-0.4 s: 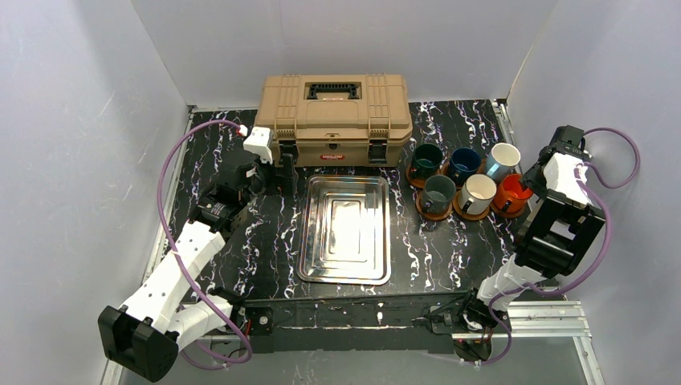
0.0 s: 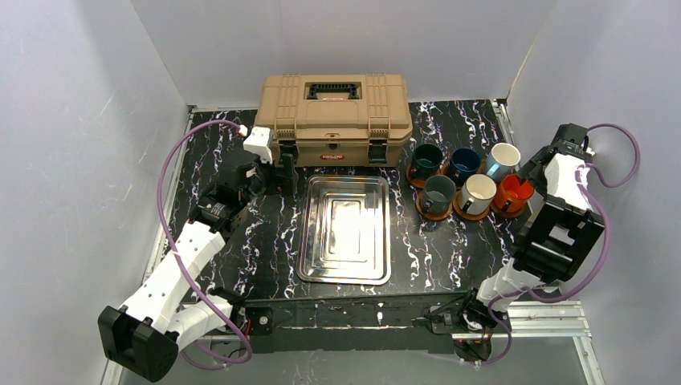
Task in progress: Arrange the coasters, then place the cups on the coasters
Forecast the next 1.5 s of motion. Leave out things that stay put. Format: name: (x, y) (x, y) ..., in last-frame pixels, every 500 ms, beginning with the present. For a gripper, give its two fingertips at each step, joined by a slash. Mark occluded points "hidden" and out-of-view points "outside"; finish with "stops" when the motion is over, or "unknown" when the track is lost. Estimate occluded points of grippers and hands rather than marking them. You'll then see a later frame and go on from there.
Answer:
left gripper: (287, 192)/(271, 192) (286, 192)/(270, 192) (267, 177)/(249, 182) (245, 182)/(227, 191)
right gripper: (518, 177)/(531, 189) (519, 167)/(534, 181) (479, 149)/(496, 161) (468, 164)/(486, 174)

